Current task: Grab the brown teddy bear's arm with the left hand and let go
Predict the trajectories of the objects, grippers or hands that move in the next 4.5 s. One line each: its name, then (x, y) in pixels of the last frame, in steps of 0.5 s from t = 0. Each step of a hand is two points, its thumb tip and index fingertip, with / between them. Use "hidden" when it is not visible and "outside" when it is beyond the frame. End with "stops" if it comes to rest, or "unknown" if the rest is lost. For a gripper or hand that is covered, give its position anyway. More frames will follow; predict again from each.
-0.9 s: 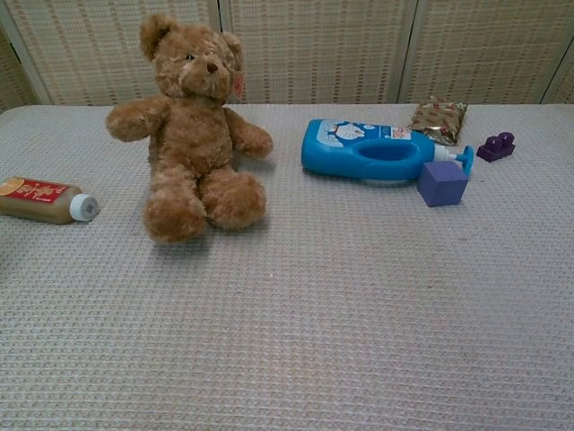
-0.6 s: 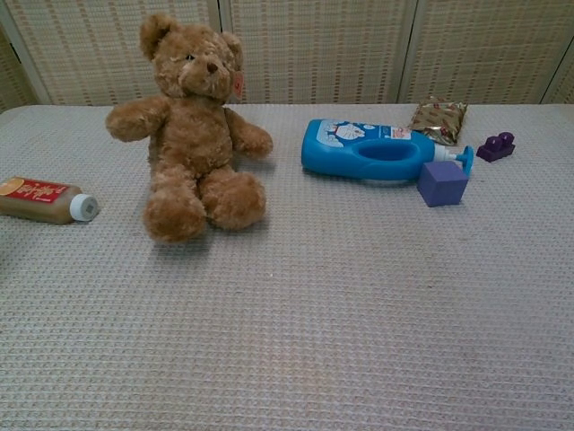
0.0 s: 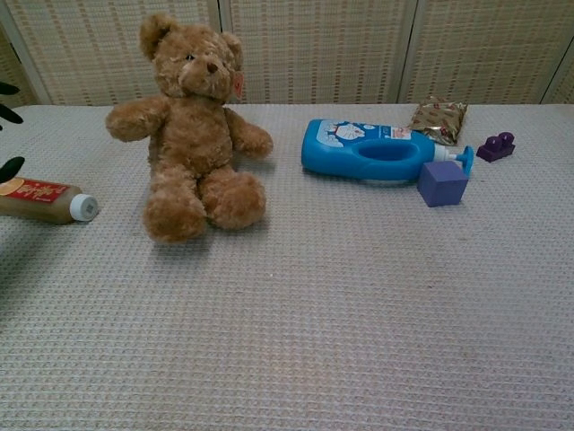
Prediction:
left robot hand: (22, 159)/(19, 90) (96, 147)/(82, 92) (129, 148)/(114, 101) (148, 140)/(135, 99) (140, 122)/(128, 94) (133, 117)/(122, 92) (136, 129)/(126, 104) (136, 138)/(129, 115) (134, 137)/(128, 110) (60, 159)/(66, 96)

